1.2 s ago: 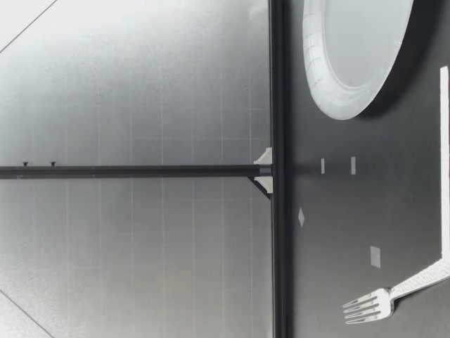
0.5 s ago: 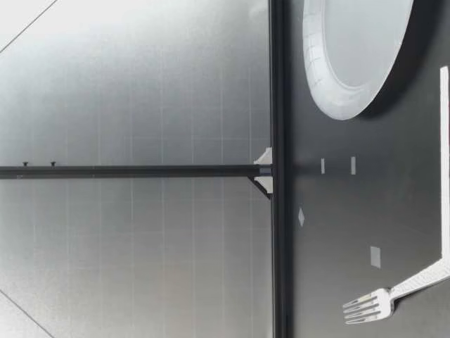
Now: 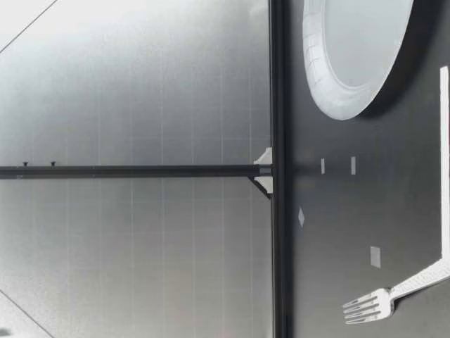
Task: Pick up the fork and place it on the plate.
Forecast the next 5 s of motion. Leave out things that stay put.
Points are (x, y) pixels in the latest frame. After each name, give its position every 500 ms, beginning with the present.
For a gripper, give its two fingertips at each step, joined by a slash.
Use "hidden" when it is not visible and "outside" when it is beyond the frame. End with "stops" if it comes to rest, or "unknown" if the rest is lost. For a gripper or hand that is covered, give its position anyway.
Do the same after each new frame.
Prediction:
silver fork: (404, 289) (404, 289) (404, 289) (404, 289) (385, 274) (288, 210) (200, 158) (146, 113) (91, 67) (91, 45) (96, 46)
left gripper: outside (324, 295)/(353, 334) (353, 269)/(393, 311) (379, 270)/(411, 306) (377, 273)/(391, 291) (289, 219)/(296, 227) (201, 152)/(207, 157) (140, 100)/(151, 105) (80, 48)/(94, 54) (79, 25)/(95, 31) (85, 24)/(102, 32)
right gripper: outside outside outside outside outside outside outside outside (59, 15)/(124, 15) (71, 24)/(112, 24) (83, 26)/(114, 29)

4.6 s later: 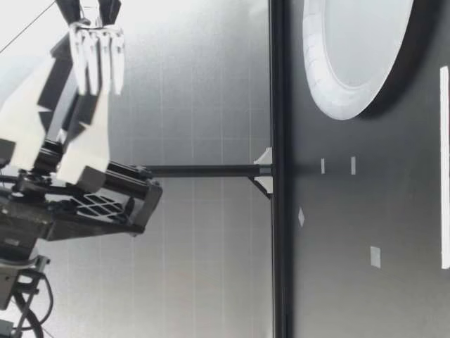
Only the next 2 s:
silver fork: (94, 42) (97, 46) (103, 56) (109, 65) hidden
left gripper: (82, 23)/(98, 30) (86, 24)/(103, 32) (75, 35)/(113, 58) (65, 46)/(123, 84) (11, 88)/(63, 82)
right gripper: (75, 25)/(108, 26) (84, 27)/(115, 30) (108, 32)/(127, 31) (131, 37)/(139, 31) outside

